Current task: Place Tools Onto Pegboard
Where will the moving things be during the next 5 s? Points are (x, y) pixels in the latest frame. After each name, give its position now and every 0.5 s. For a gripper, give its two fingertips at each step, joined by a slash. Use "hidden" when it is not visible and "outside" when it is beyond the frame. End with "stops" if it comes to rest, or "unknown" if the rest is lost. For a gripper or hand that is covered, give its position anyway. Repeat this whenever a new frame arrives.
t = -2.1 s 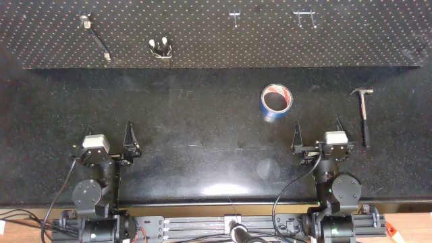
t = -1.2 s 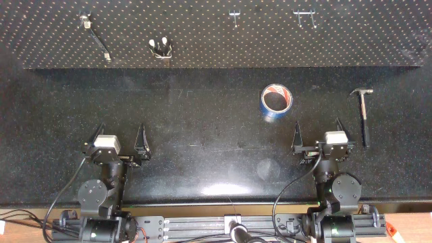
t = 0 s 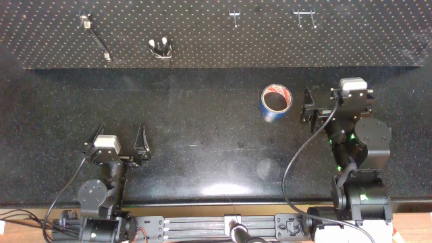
blue tape roll: (276, 102) (276, 102) hidden hidden hidden hidden hidden hidden hidden (276, 70) (268, 57)
robot's right gripper: (309, 89)/(350, 87) (271, 100)/(303, 97) (258, 107)/(288, 105) (252, 114)/(280, 111) (258, 112)/(273, 111) (267, 115)/(276, 115) (270, 115)/(273, 114) (271, 113)/(272, 113) (271, 113)/(272, 113) (263, 74)/(264, 74) (242, 60)/(244, 59)

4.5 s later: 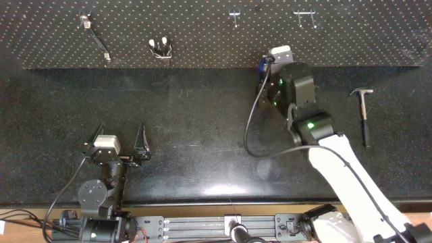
blue tape roll: (276, 70) (268, 57) (260, 44) (251, 37) (242, 36) (242, 35) (242, 31) (238, 27) (235, 27) stops
robot's right gripper: (263, 74)/(264, 74) (242, 60)/(244, 59) (242, 53)/(243, 52) (244, 45)/(245, 44) (230, 51)/(231, 51) (230, 48)/(231, 47) (231, 42)/(232, 41) (218, 49)/(244, 37) (231, 56)/(264, 40) (296, 72)/(334, 64) (326, 79)/(362, 77)

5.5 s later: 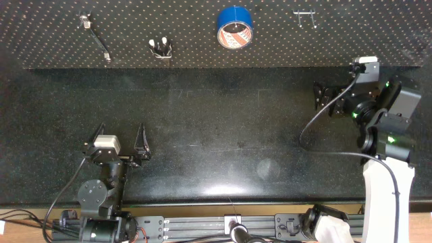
robot's right gripper: (318, 85)/(351, 84) (337, 120)/(373, 110) (369, 139)/(406, 138) (361, 147)/(394, 140) (358, 138)/(389, 134) (349, 134)/(380, 136) (350, 136)/(381, 136) (352, 136)/(382, 137) (356, 136)/(378, 136) (357, 138)/(374, 137) (360, 137)/(371, 137)

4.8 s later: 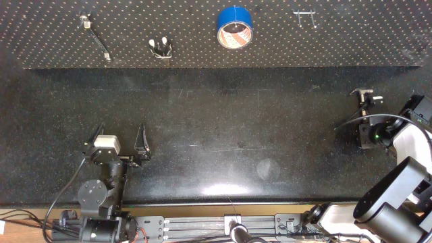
claw hammer with black handle: (364, 116) (364, 116) (364, 116) (363, 116) (361, 115) (360, 115) (360, 115) (361, 115) (361, 115) (361, 115) (359, 107)
robot's right gripper: (359, 138)/(372, 137) (361, 137)/(371, 137) (363, 137)/(371, 137) (364, 137)/(370, 137) (365, 137)/(370, 137) (366, 137)/(369, 137) (366, 137)/(368, 137) (367, 136)/(368, 136) (367, 136)/(368, 136) (368, 136)/(368, 136) (373, 128)/(374, 128)

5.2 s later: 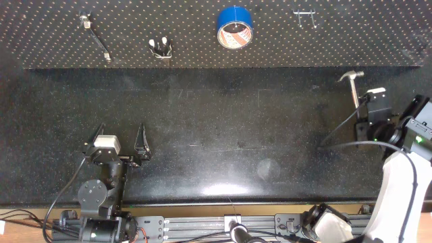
claw hammer with black handle: (356, 102) (342, 80) (332, 64) (323, 47) (314, 30) (309, 31) (304, 31) (300, 31) stops
robot's right gripper: (363, 126)/(364, 126) (350, 107)/(352, 106) (346, 84)/(347, 83) (331, 68)/(333, 68) (316, 61)/(318, 61) (311, 63)/(312, 63) (303, 63)/(305, 63) (298, 63)/(311, 63) (291, 63)/(321, 61) (299, 57)/(334, 53) (311, 64)/(351, 59)

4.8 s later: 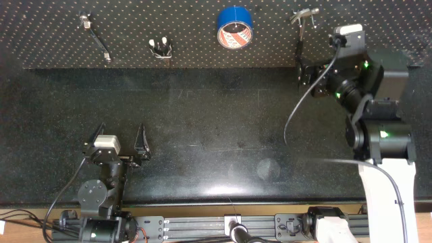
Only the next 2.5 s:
robot's right gripper: (301, 58)/(337, 54) (323, 64)/(367, 60) (315, 102)/(356, 99) (310, 117)/(344, 117) (305, 124)/(338, 124) (305, 124)/(337, 125)

